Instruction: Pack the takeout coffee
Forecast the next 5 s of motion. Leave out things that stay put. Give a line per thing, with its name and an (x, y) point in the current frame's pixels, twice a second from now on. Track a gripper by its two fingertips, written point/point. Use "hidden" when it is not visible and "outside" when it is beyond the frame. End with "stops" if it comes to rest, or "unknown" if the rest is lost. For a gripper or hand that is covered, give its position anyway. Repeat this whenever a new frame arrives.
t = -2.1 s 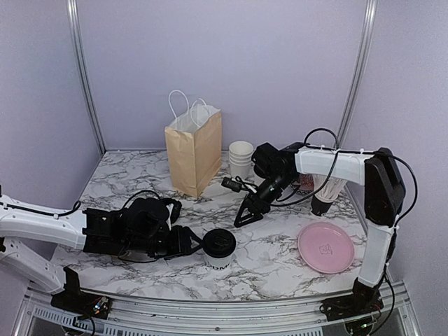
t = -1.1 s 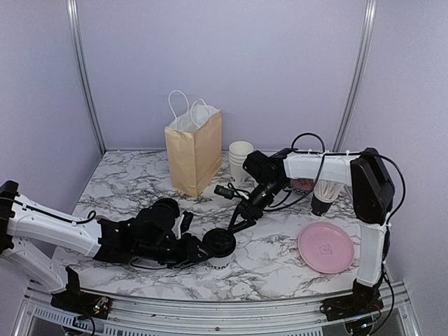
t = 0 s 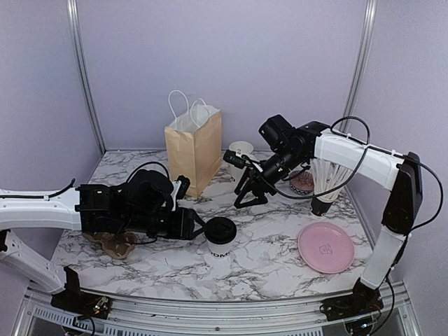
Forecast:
white coffee cup with black lid: (220, 237) (220, 237) (218, 236) (230, 196) (240, 184) stops
robot's left gripper: (191, 228)/(206, 228) (167, 212)/(187, 212) (159, 211)/(178, 210) (157, 212)/(177, 211) (156, 213)/(176, 212) (154, 210)/(174, 209) (140, 139)/(161, 134) (162, 118)/(178, 114) (174, 115)/(183, 111) (173, 123)/(176, 122) (172, 113)/(175, 112)
robot's right gripper: (236, 207)/(236, 194) (227, 240)/(226, 215) (221, 236)/(220, 216) (228, 198)/(232, 182) (238, 182)/(246, 170) (237, 185)/(248, 169) (243, 175)/(253, 158) (253, 195)/(262, 177) (252, 196)/(260, 177) (250, 192)/(257, 174) (250, 193)/(257, 175)

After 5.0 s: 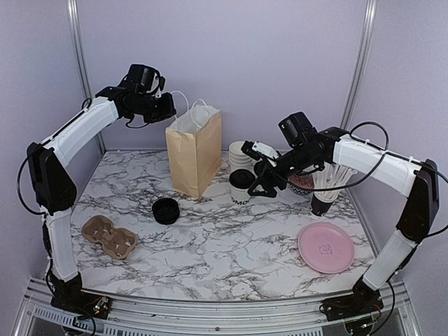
brown paper bag: (195, 151) (195, 151) (193, 149) (187, 137) (199, 142) (216, 170) (216, 169) (209, 177) (215, 186) (220, 194) (219, 198)
robot's left gripper: (173, 114)/(174, 113) (170, 114)/(181, 111) (177, 119)/(177, 119) (176, 103)/(176, 103) (184, 109)/(184, 109) (189, 152)/(189, 152) (186, 156)/(186, 156) (179, 165)/(179, 165) (188, 173)/(188, 172) (190, 184)/(198, 173) (137, 166)/(149, 152)
robot's right gripper: (250, 193)/(257, 175) (248, 182)/(256, 164) (249, 185)/(257, 168) (249, 186)/(257, 169) (257, 180)/(265, 162) (275, 165)/(281, 149) (272, 168)/(277, 154) (271, 172)/(275, 159) (270, 170)/(274, 157) (264, 172)/(268, 159) (226, 169)/(236, 150)

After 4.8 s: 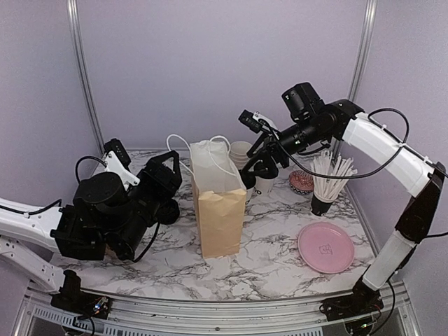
brown paper bag: (218, 199) (220, 197) (221, 196) (225, 193) (225, 196) (227, 198) stops
cardboard cup carrier: hidden hidden (109, 237) (109, 237) (109, 237) (109, 237) (109, 237) (117, 231) (124, 224) stops
robot's left gripper: (163, 168)/(176, 155) (118, 178)/(128, 164) (113, 178)/(125, 164) (88, 165)/(103, 153) (96, 196)/(109, 193) (97, 224)/(109, 225) (111, 235)/(112, 235) (132, 226)/(134, 227) (133, 201)/(140, 201) (120, 214)/(130, 216) (121, 219)/(128, 221)
robot's right gripper: (244, 172)/(249, 156) (211, 188)/(225, 161) (227, 167)/(233, 158) (236, 155)/(237, 154) (236, 160)/(236, 160) (236, 163)/(236, 163) stops

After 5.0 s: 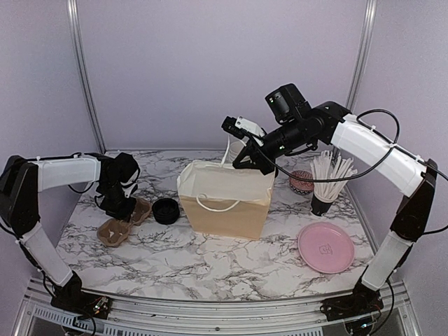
brown paper bag: (226, 200) (226, 200) (227, 201) (230, 204) (230, 205) (229, 218) (227, 230) (225, 232) (223, 235) (218, 241) (215, 241)
cardboard cup carrier: (124, 222) (123, 218) (131, 190) (173, 140) (221, 153) (232, 165) (230, 178) (226, 196) (221, 214) (217, 231) hidden
robot's left gripper: (121, 219)/(128, 221) (123, 220)/(128, 222) (123, 188)/(128, 189) (169, 136)/(174, 140) (220, 158)/(225, 164) (228, 168)/(232, 174) (222, 182)/(224, 188) (212, 207)/(215, 213) (218, 216)/(221, 222) (216, 235)/(219, 241) (213, 247)/(217, 253)
robot's right gripper: (235, 166)/(235, 166) (235, 166)/(235, 166) (235, 168)/(235, 168) (237, 171)/(237, 171) (237, 168)/(237, 168) (236, 179)/(236, 179) (234, 191)/(234, 190) (240, 169)/(236, 159) (272, 164)/(269, 156) (274, 183)/(273, 174) (274, 188)/(273, 179)

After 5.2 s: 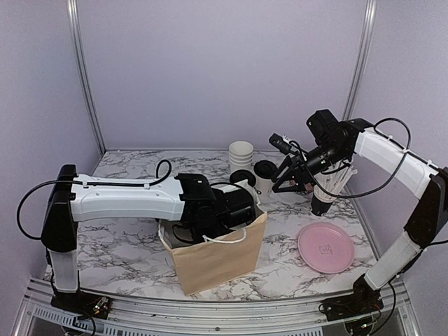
robot's left gripper: (213, 253)/(216, 259) (210, 234)/(221, 253) (207, 180)/(221, 200) (167, 160)/(185, 178) (164, 173)/(183, 192) (165, 174)/(183, 193) stops
robot's right gripper: (274, 190)/(273, 181) (274, 190)/(273, 181) (273, 182)/(274, 172) (265, 159)/(276, 147) (258, 165)/(270, 155) (260, 171)/(272, 161) (262, 170)/(273, 162) (271, 183)/(277, 176) (261, 165)/(273, 153) (264, 170)/(278, 159) (266, 175)/(279, 164)

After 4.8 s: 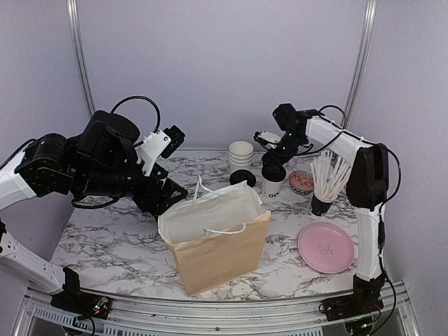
white coffee cup with black lid: (272, 181) (272, 184) (274, 192) (281, 216) (288, 231) (290, 234) (289, 234) (285, 216) (282, 162) (283, 143) (267, 179)
brown paper bag: (216, 239) (216, 239) (216, 239) (216, 239) (216, 239) (216, 239) (216, 239) (216, 239) (216, 239) (215, 235) (214, 227)
robot's left gripper: (167, 175)/(186, 194) (167, 177)/(186, 196) (166, 176)/(185, 194) (171, 176)/(190, 194) (171, 177)/(191, 194) (172, 179)/(191, 197) (172, 179)/(191, 197) (180, 188)/(197, 205) (190, 196)/(198, 205) (205, 191)/(205, 191) (205, 182)/(205, 182)
robot's right gripper: (265, 172)/(278, 161) (267, 175)/(278, 166) (268, 178)/(277, 167) (281, 213)/(286, 198) (288, 231)/(290, 212) (294, 235)/(295, 215) (292, 233)/(292, 215) (289, 217)/(290, 198) (295, 157)/(299, 136) (313, 152)/(307, 122) (297, 184)/(286, 153)

